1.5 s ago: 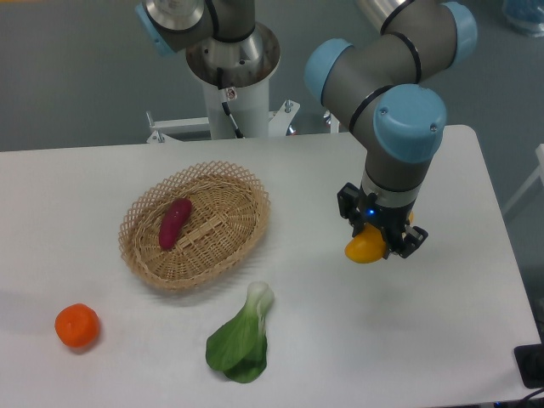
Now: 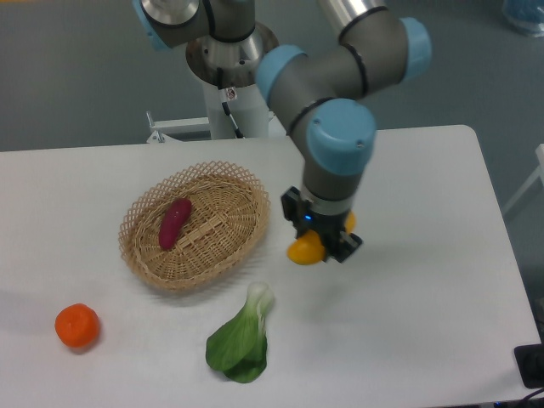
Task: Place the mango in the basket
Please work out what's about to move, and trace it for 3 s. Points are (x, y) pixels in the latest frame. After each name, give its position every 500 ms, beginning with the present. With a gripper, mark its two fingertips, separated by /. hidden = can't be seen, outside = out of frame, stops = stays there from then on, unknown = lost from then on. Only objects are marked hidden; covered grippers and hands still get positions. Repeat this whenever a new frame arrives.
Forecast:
yellow mango: (321, 238) (267, 223) (229, 220) (218, 219) (218, 227) stops
gripper: (323, 254)/(308, 242) (260, 234)/(247, 221) (219, 234)/(208, 218) (216, 235)/(203, 214) (224, 246)/(201, 211) (284, 251)/(253, 219) (359, 255)/(323, 224)

